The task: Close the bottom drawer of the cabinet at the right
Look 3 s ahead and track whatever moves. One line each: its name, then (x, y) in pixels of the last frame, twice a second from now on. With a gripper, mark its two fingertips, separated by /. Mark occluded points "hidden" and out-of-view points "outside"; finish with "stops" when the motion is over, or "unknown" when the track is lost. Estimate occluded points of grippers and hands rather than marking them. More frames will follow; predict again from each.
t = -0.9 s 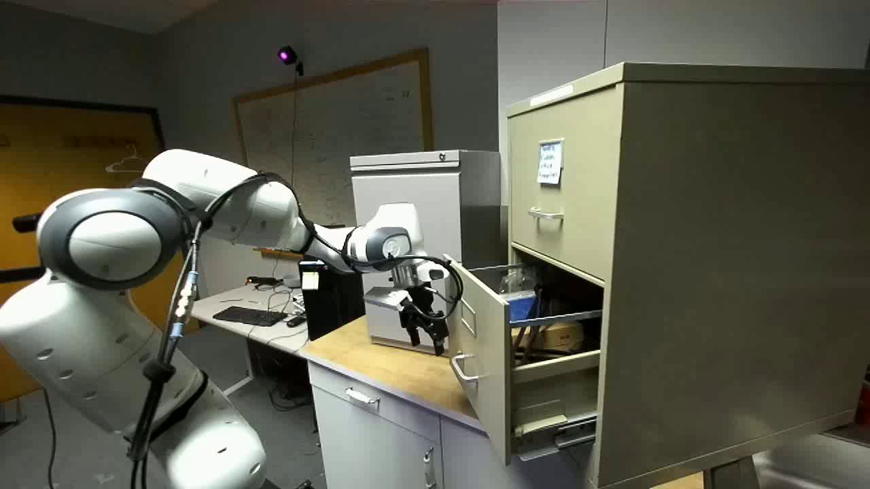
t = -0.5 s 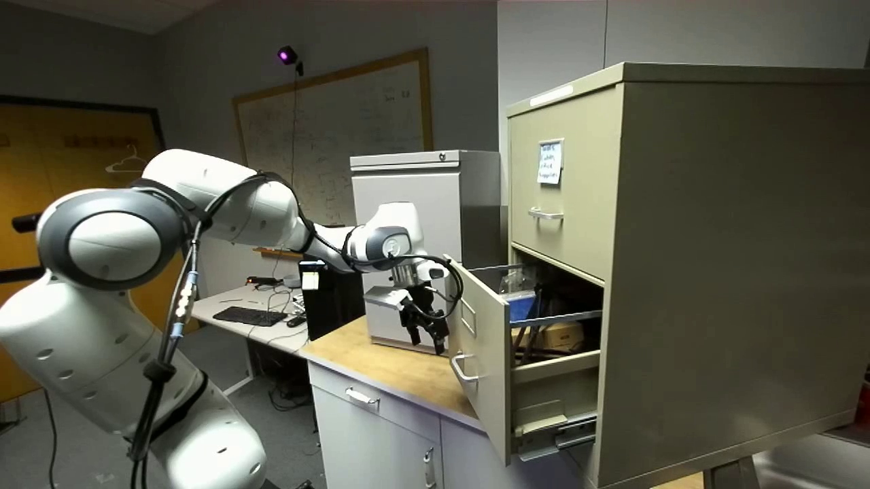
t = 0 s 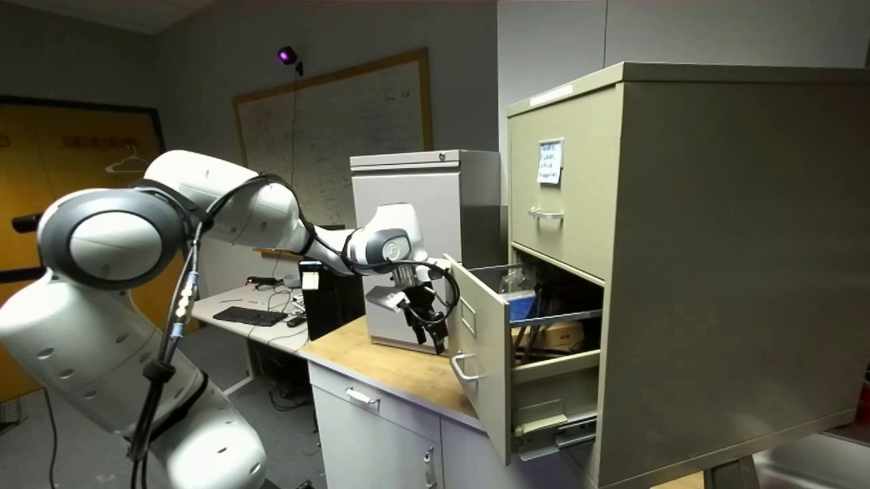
beige metal drawer: (519, 350) (519, 350) (519, 350) (524, 348) (533, 345) (550, 341) (564, 338)
gripper: (442, 353)/(424, 344) (421, 357)/(415, 354) (418, 327)/(418, 327) (452, 311)/(451, 311) (475, 308)/(475, 308) (504, 303)/(504, 303) (531, 302)/(531, 302)

